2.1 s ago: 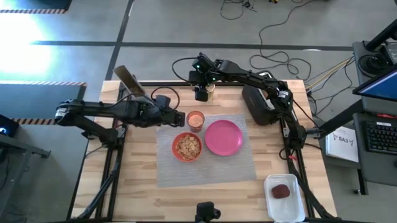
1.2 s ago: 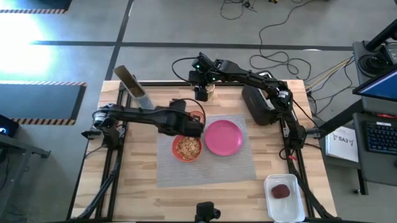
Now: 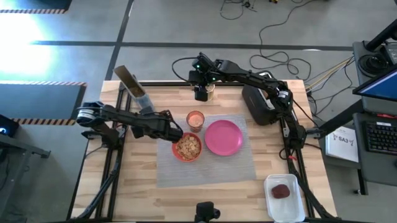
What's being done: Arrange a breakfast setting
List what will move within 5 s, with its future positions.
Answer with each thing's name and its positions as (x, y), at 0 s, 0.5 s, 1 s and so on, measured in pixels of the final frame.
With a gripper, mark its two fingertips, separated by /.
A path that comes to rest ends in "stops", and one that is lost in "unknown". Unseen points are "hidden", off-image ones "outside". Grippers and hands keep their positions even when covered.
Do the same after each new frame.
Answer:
cereal box: (137, 96) (137, 96) (137, 96) (136, 94) (132, 95) (127, 93) (125, 90) stops
robot's left gripper: (144, 121)/(159, 115) (143, 117)/(157, 110) (143, 113)/(156, 106) (145, 111)/(152, 107) (138, 116)/(144, 113) (127, 119)/(133, 116) (126, 114)/(132, 110) (124, 111)/(130, 108) (124, 109)/(130, 106) (123, 113)/(131, 109) (129, 125)/(140, 120)

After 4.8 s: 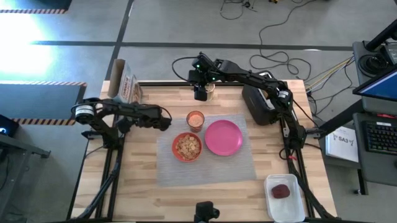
robot's left gripper: (125, 119)/(135, 114) (142, 125)/(154, 121) (158, 120)/(171, 121) (163, 127)/(175, 134) (161, 142)/(171, 154) (155, 135)/(163, 146) (151, 139)/(158, 151) (152, 140)/(159, 153) (149, 128)/(157, 140) (150, 138)/(159, 149) (158, 147)/(163, 164)
robot's right gripper: (192, 89)/(193, 81) (192, 89)/(193, 81) (192, 89)/(193, 81) (192, 89)/(193, 81) (190, 88)/(191, 80) (205, 97)/(208, 91) (214, 96)/(217, 88) (230, 101)/(234, 94) (234, 105)/(239, 100) (238, 112)/(242, 105) (238, 114)/(242, 107)

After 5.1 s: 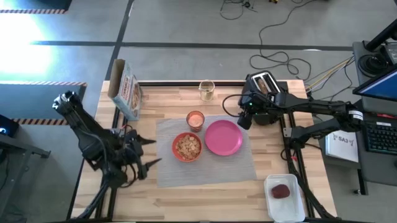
robot's left gripper: (157, 142)/(162, 159) (162, 145)/(157, 162) (162, 140)/(159, 157) (165, 143)/(162, 160) (165, 142)/(163, 160) (168, 146)/(164, 163) (167, 147)/(163, 164) stops
robot's right gripper: (238, 114)/(242, 107) (237, 115)/(242, 108) (249, 109)/(255, 102) (252, 117)/(258, 112) (252, 115)/(258, 111) (249, 117)/(255, 113) (252, 101)/(259, 98) (259, 93)/(267, 90) (260, 86)/(267, 82) (257, 84)/(264, 81) (258, 84)/(262, 82)

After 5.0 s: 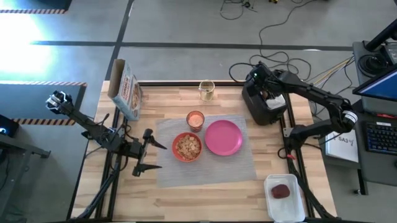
slice of toast: (263, 90) (263, 90) (263, 90) (263, 86) (253, 94) (228, 122) (226, 131) (225, 138) (221, 140) stops
robot's left gripper: (167, 150)/(162, 167) (167, 150)/(162, 167) (167, 150)/(162, 167) (167, 150)/(162, 167) (167, 149)/(163, 166) (167, 149)/(163, 166) (167, 149)/(163, 166) (167, 149)/(163, 166) (164, 149)/(159, 166) (161, 151)/(155, 168) (160, 152)/(153, 168)
robot's right gripper: (258, 84)/(262, 82) (257, 85)/(261, 83) (259, 85)/(259, 85) (260, 78)/(260, 78) (245, 85)/(245, 85) (227, 117)/(227, 117) (224, 126)/(224, 126) (222, 133)/(222, 132) (218, 133)/(219, 131) (230, 131)/(233, 128) (250, 151)/(255, 147)

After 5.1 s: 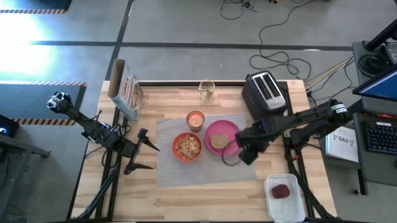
dark red meat patty: (280, 191) hidden hidden hidden hidden hidden hidden hidden hidden hidden (282, 209)
robot's left gripper: (160, 152)/(153, 168) (161, 149)/(155, 165) (162, 150)/(157, 167) (166, 153)/(160, 169) (167, 153)/(162, 170) (170, 156)/(165, 173) (174, 160)/(168, 175) stops
robot's right gripper: (252, 157)/(257, 152) (261, 178)/(264, 173) (263, 183)/(267, 177) (270, 198)/(272, 191) (271, 200)/(272, 194) (271, 200)/(273, 193) (281, 203)/(281, 191) (284, 195)/(283, 183) (281, 193)/(280, 183) (285, 195)/(284, 191) (282, 200)/(281, 197)

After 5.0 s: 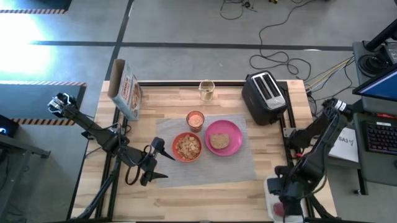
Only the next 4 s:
robot's right gripper: (282, 200)/(281, 197) (275, 185)/(275, 185) (283, 195)/(284, 188) (281, 196)/(282, 185) (284, 188)/(286, 178) (282, 188)/(284, 178) (285, 191)/(289, 181) (282, 189)/(284, 175) (281, 188)/(282, 176)

